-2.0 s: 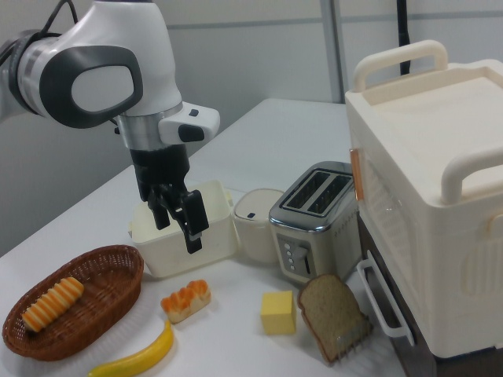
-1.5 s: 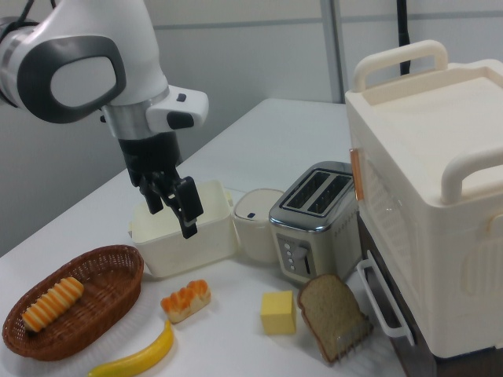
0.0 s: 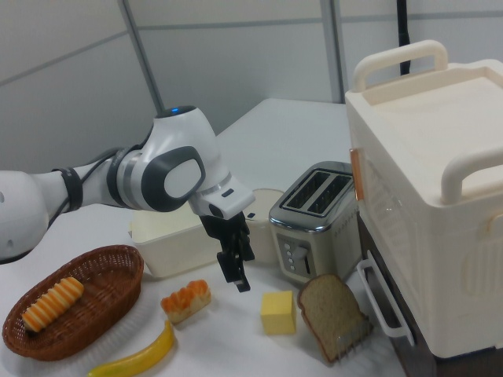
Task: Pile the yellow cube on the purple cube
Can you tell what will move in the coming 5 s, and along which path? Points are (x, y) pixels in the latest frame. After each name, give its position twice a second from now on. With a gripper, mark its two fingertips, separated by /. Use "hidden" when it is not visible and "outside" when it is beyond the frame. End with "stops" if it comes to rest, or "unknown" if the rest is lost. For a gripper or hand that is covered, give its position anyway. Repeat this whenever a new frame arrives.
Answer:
yellow cube: (278, 313) (278, 313) (278, 313) (278, 313) (278, 313) (279, 315) (280, 317) (274, 321) (265, 327) (262, 337) (267, 354)
gripper: (246, 290)/(251, 261) (263, 307)/(267, 279) (267, 314)/(268, 287) (274, 308)/(274, 280) (277, 312)/(276, 285) (278, 318)/(277, 291) (278, 324)/(277, 297) (282, 321)/(281, 306) (266, 321)/(261, 308) (275, 348)/(265, 334) outside

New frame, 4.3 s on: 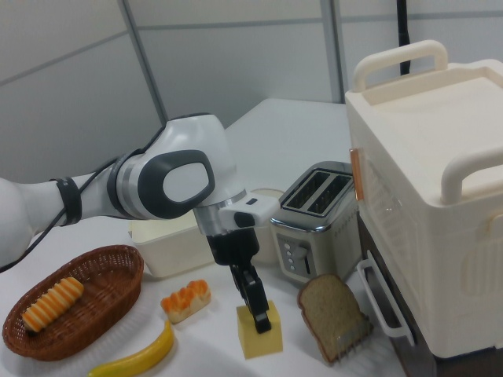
yellow cube: (259, 330) (265, 347) (271, 363) (275, 375) hidden hidden hidden hidden hidden hidden hidden
gripper: (265, 330)/(258, 318) outside/(276, 367) outside outside/(280, 372) outside outside outside outside outside outside outside

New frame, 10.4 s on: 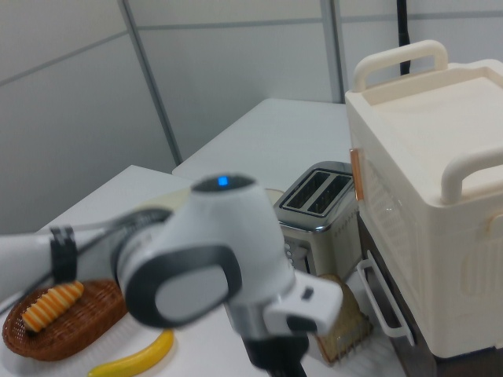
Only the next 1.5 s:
gripper: outside (253, 309)/(227, 278) (222, 271)/(191, 251) (216, 261)/(186, 236)

